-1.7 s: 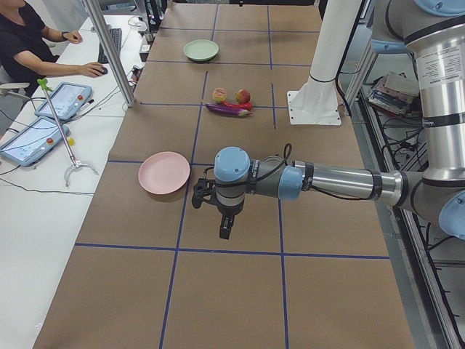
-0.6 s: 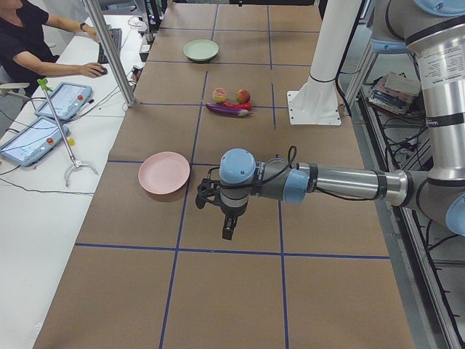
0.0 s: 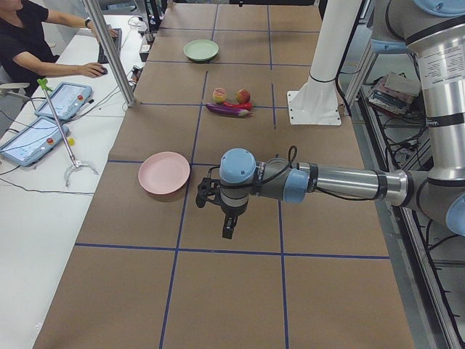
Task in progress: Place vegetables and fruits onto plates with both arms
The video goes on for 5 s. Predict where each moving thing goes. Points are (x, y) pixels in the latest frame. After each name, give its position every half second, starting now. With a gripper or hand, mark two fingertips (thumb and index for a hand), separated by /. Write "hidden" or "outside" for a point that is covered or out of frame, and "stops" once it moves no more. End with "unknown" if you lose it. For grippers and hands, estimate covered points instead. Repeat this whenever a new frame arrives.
red pomegranate: (243, 96) (243, 96) (243, 96) (243, 96) (243, 96) (243, 94) (243, 92) (237, 76) (223, 51) (216, 47) (210, 44)
hand (with wristwatch) on the left: (108, 36)/(116, 35) (108, 36)/(116, 35) (108, 36)/(116, 35) (106, 38)/(115, 36) (98, 47)/(103, 47) (82, 53)/(87, 54) (64, 58)/(68, 59) (51, 60)/(55, 62) (49, 54)/(53, 56) (53, 38)/(56, 37) (58, 21)/(60, 17)
hand on the right: (99, 65)/(106, 69) (99, 65)/(106, 69) (99, 65)/(106, 69) (99, 65)/(106, 69) (99, 65)/(106, 69) (99, 65)/(106, 69) (99, 65)/(106, 69) (99, 65)/(106, 69) (95, 60)/(101, 62) (81, 43)/(85, 41) (68, 25)/(70, 20)
robot's left gripper: (229, 235)/(235, 210) (228, 233)/(235, 209) (229, 230)/(236, 206) (227, 228)/(235, 205) (228, 228)/(235, 204) (227, 226)/(235, 203) (226, 225)/(234, 202) (225, 214)/(234, 191) (220, 167)/(226, 148) (227, 128)/(233, 112) (236, 118)/(241, 106)
robot's right gripper: (241, 9)/(239, 3) (239, 13)/(238, 7) (229, 32)/(231, 28) (236, 67)/(240, 61) (236, 93)/(244, 87) (237, 98)/(245, 92) (239, 101)/(246, 95) (235, 79)/(241, 74) (216, 52)/(220, 46) (202, 42)/(205, 35) (197, 45)/(201, 37)

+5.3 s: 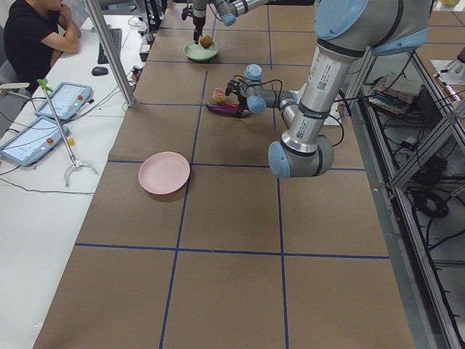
purple eggplant: (227, 111) (218, 108) (208, 105) (174, 144) (166, 161) (163, 175) (161, 180) stops
yellow-pink peach: (219, 95) (219, 95) (219, 95) (219, 95) (219, 95) (219, 95) (218, 94) (217, 92) (200, 63) (194, 53) (193, 52)
hand (with wristwatch) on the left: (61, 12)/(62, 6) (59, 25)/(61, 23) (57, 38)/(60, 39) (61, 39)/(65, 41) stops
hand on the right: (60, 15)/(61, 8) (75, 20)/(78, 18) (90, 25)/(96, 28) stops
robot's left gripper: (238, 118)/(243, 107) (236, 117)/(239, 111) (221, 113)/(222, 107) (192, 145)/(192, 140) (180, 176)/(178, 168) (180, 174)/(176, 160) (180, 168)/(177, 153) (181, 163)/(177, 148) (206, 129)/(203, 114) (238, 105)/(237, 90) (242, 106)/(244, 93)
robot's right gripper: (197, 46)/(201, 37) (197, 45)/(200, 37) (199, 48)/(203, 40) (214, 68)/(221, 63) (220, 84)/(228, 79) (212, 93)/(223, 89) (213, 100)/(224, 95) (213, 99)/(222, 94) (196, 70)/(204, 65) (191, 53)/(196, 46) (191, 48)/(197, 41)

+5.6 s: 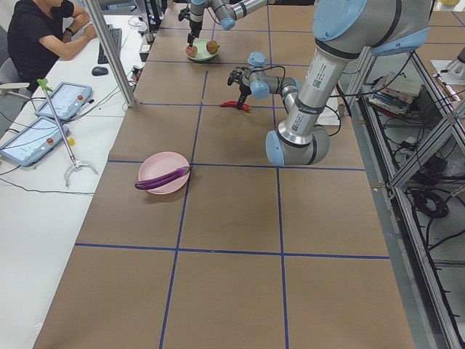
red chili pepper: (235, 105) (232, 103) (205, 123) (174, 147) (162, 161) (162, 166) stops
robot's left gripper: (238, 110)/(243, 101) (239, 107)/(240, 104) (209, 117)/(210, 114) (176, 153)/(175, 150) (164, 161)/(164, 153) (160, 174)/(166, 158) (152, 196)/(165, 177) (180, 236)/(192, 212) (198, 236)/(204, 210) (200, 233)/(206, 207) (200, 230)/(206, 205)
robot's right gripper: (191, 48)/(197, 40) (191, 47)/(197, 39) (199, 44)/(205, 38) (206, 40)/(211, 34) (208, 39)/(214, 33) (215, 24)/(218, 18) (224, 4)/outside (233, 3)/outside (236, 9)/(234, 3) (237, 11)/(236, 5) (238, 12)/(236, 6)

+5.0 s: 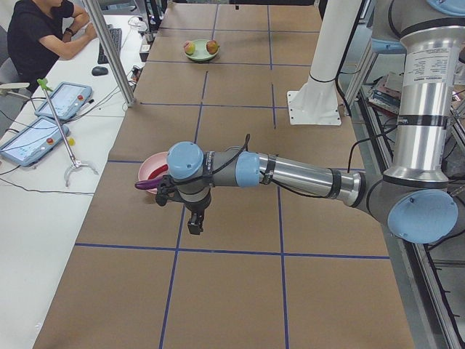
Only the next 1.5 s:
robot's left gripper: (200, 230)/(206, 205) (200, 228)/(206, 203) (206, 226)/(212, 201) (215, 219)/(219, 194)

